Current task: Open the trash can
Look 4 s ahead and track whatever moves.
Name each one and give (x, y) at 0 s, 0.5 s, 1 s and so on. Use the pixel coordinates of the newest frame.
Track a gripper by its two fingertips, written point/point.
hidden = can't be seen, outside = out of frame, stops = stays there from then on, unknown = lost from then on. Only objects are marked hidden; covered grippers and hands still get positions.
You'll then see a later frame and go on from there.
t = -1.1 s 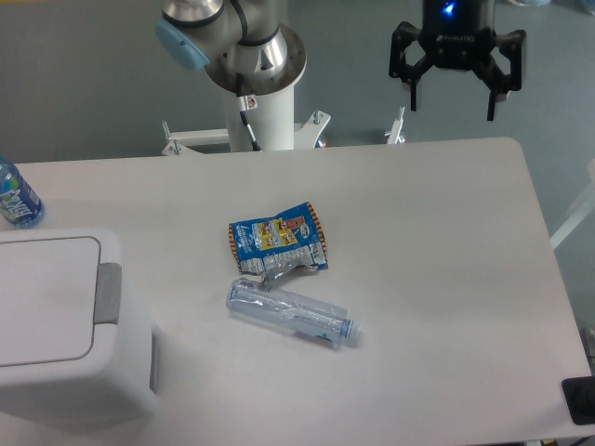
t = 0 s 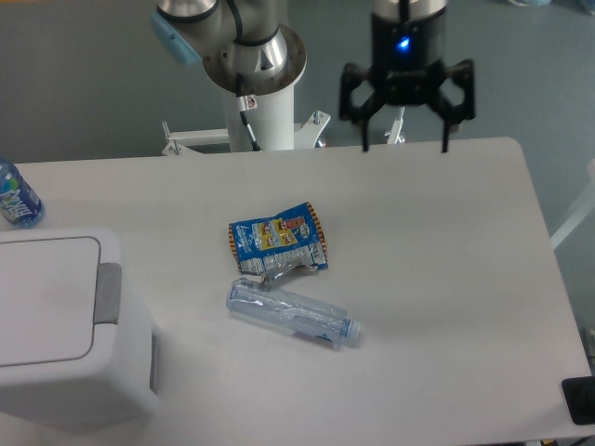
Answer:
gripper: (453, 140)/(380, 142) (350, 213)/(277, 219) (260, 268)/(184, 273) (214, 283)/(137, 285) (208, 290)/(131, 292) (205, 295)/(129, 297) stops

